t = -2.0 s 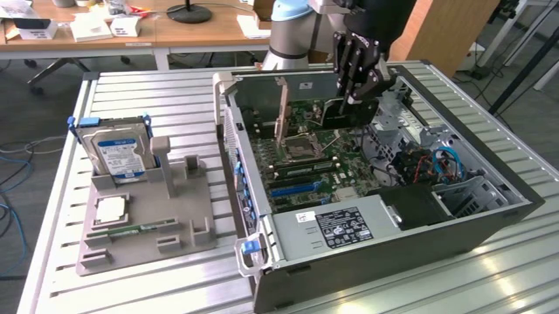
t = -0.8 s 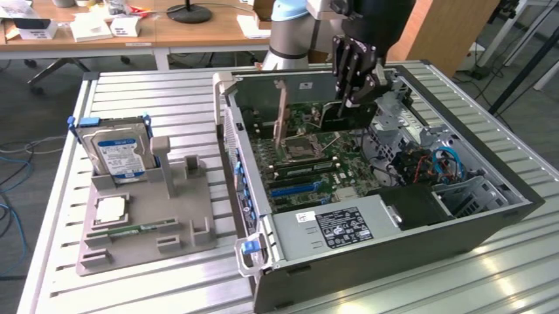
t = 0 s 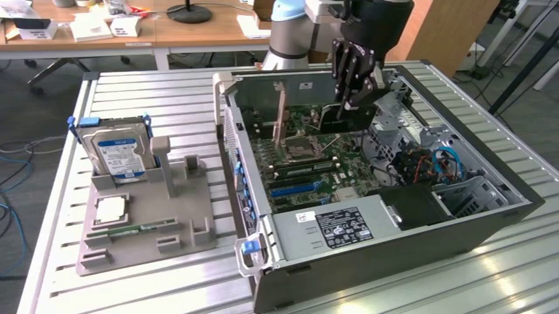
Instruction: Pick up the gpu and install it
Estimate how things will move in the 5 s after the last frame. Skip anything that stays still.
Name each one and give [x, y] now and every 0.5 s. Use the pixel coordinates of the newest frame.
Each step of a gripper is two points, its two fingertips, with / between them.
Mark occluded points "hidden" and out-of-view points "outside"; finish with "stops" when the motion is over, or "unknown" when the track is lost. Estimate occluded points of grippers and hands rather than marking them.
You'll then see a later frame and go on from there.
graphics card with metal bracket: [322, 120] [322, 122] [321, 123] [320, 124] [320, 125] [319, 127] [319, 129] [318, 130] [317, 134] [317, 137] [316, 141]
gripper: [337, 114]/[341, 121] [336, 117]/[339, 124] [335, 119]/[339, 126] [335, 119]/[339, 126] [335, 119]/[339, 126] [335, 119]/[339, 126] [335, 120]/[339, 127] [334, 123]/[337, 130] [332, 127]/[336, 134] [331, 131]/[335, 138] [330, 135]/[334, 141]

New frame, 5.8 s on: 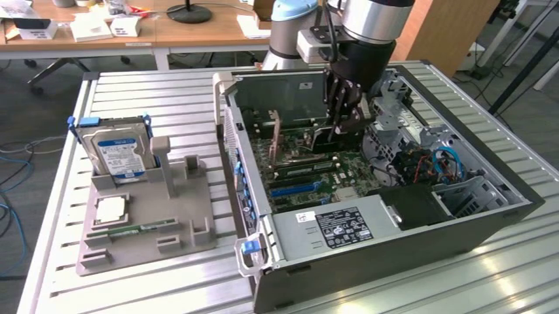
graphics card with metal bracket: [314, 142] [313, 144] [312, 147] [311, 149] [311, 152] [310, 155] [308, 157] [308, 160] [307, 162] stops
gripper: [329, 135]/[332, 142] [328, 137]/[331, 144] [327, 140]/[330, 147] [326, 143]/[329, 150] [325, 146]/[328, 153] [324, 148]/[327, 155] [323, 151]/[326, 158] [322, 153]/[325, 160] [321, 155]/[324, 162] stops

